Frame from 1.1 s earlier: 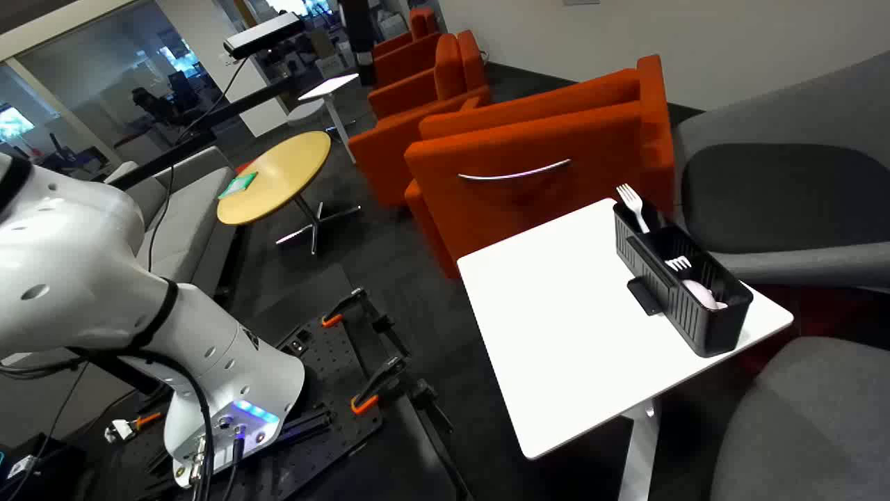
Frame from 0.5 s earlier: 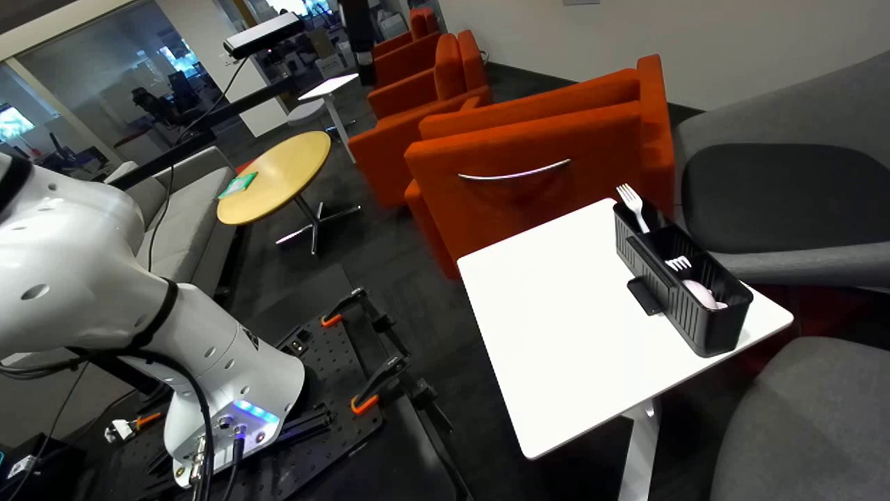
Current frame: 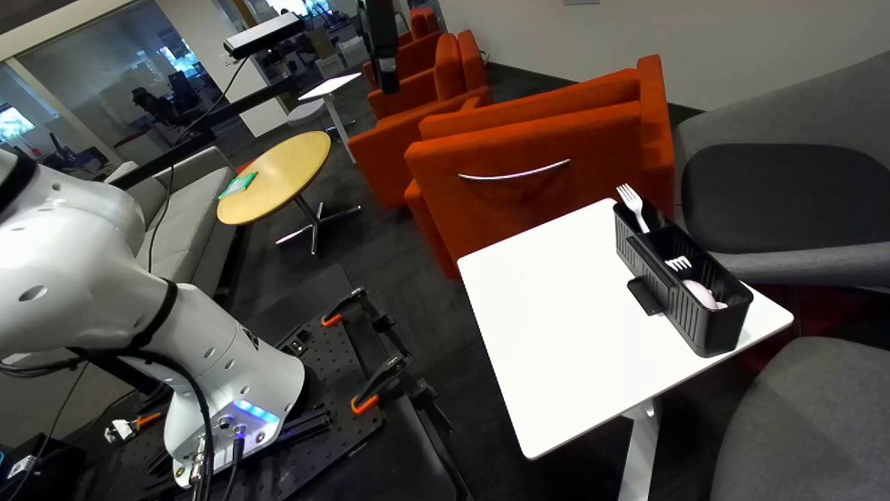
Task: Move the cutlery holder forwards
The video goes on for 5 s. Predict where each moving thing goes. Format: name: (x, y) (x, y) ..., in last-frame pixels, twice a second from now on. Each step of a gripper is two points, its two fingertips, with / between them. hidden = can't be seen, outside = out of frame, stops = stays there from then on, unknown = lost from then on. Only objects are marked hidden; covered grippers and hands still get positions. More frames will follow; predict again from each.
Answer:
gripper: (395, 92)/(385, 83) (500, 144)/(476, 128) (529, 165)/(505, 148) (569, 186)/(537, 166) (636, 222)/(599, 196) (638, 227)/(602, 201) (659, 226)/(622, 198) (677, 236)/(640, 208) (673, 244)/(638, 216) (672, 250)/(640, 225) (664, 245)/(653, 236)

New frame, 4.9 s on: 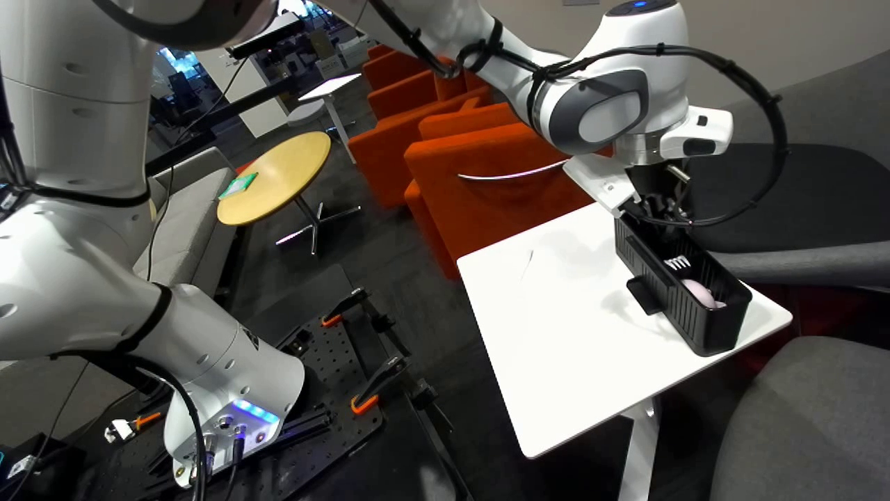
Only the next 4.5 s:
black cutlery holder: (680, 278) (675, 272) (670, 267) (616, 269) (581, 286) (562, 308) (570, 322) (575, 329) (579, 332) (581, 334)
gripper: (666, 247)/(649, 234) (657, 241)/(656, 240) (652, 230)/(651, 229) (630, 223)/(630, 222) (585, 240)/(585, 239) (579, 273)/(580, 272) (586, 289)/(587, 288) (595, 298)/(596, 296) (599, 306)/(610, 287) (595, 287)/(614, 241)

